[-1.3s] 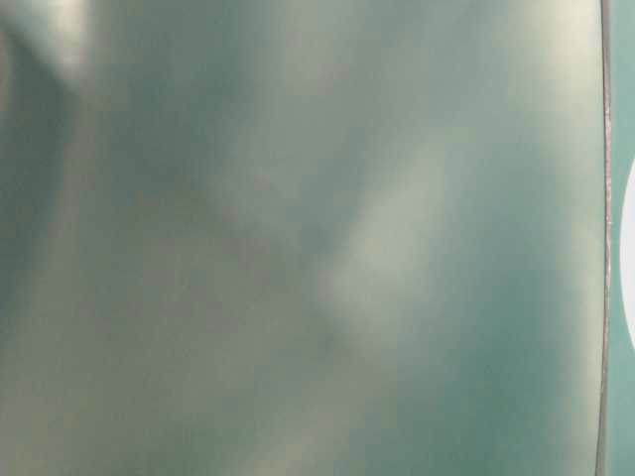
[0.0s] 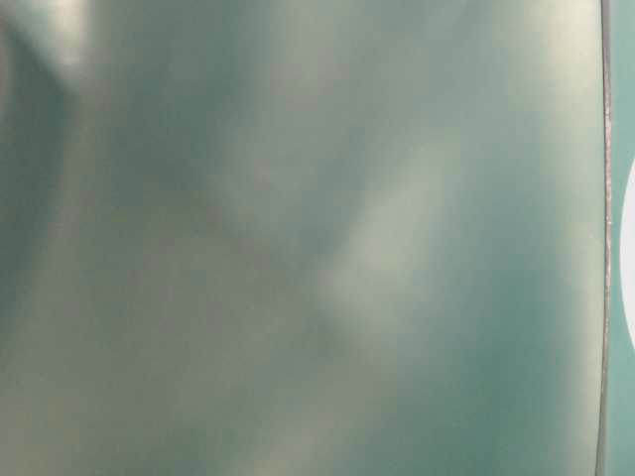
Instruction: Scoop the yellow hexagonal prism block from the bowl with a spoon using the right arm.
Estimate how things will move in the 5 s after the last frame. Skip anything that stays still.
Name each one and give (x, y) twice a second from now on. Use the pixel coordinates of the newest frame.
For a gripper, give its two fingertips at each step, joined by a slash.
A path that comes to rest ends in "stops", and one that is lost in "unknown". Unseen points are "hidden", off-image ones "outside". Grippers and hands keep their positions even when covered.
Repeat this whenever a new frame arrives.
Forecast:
red spoon: hidden hidden hidden hidden hidden hidden hidden hidden (611, 65) (605, 89) (598, 113)
black robot gripper: outside outside outside outside outside outside outside outside (576, 2)/(570, 0) (578, 41)/(572, 46) (579, 80)/(573, 91)

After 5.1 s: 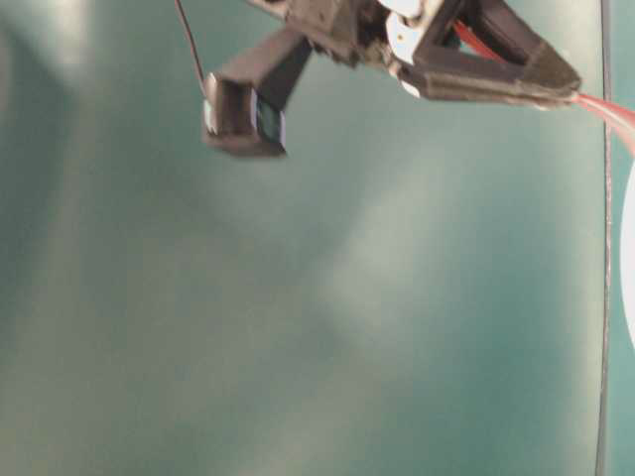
red spoon: (597, 117) (620, 143) (624, 124) (625, 133) (624, 175) (622, 196) (620, 199) (617, 202) (508, 218) (427, 200) (414, 196)
yellow hexagonal prism block: hidden hidden hidden hidden hidden hidden hidden hidden (497, 294) (433, 263) (421, 256)
black robot gripper: (579, 87)/(573, 99) (626, 125)/(619, 138) (633, 129)/(631, 139) (633, 157)/(633, 164) (633, 199)/(633, 203) (633, 211)/(632, 215) (631, 204)/(627, 209) (628, 197)/(622, 203) (510, 184)/(502, 190) (422, 165)/(418, 170) (409, 162)/(406, 167)

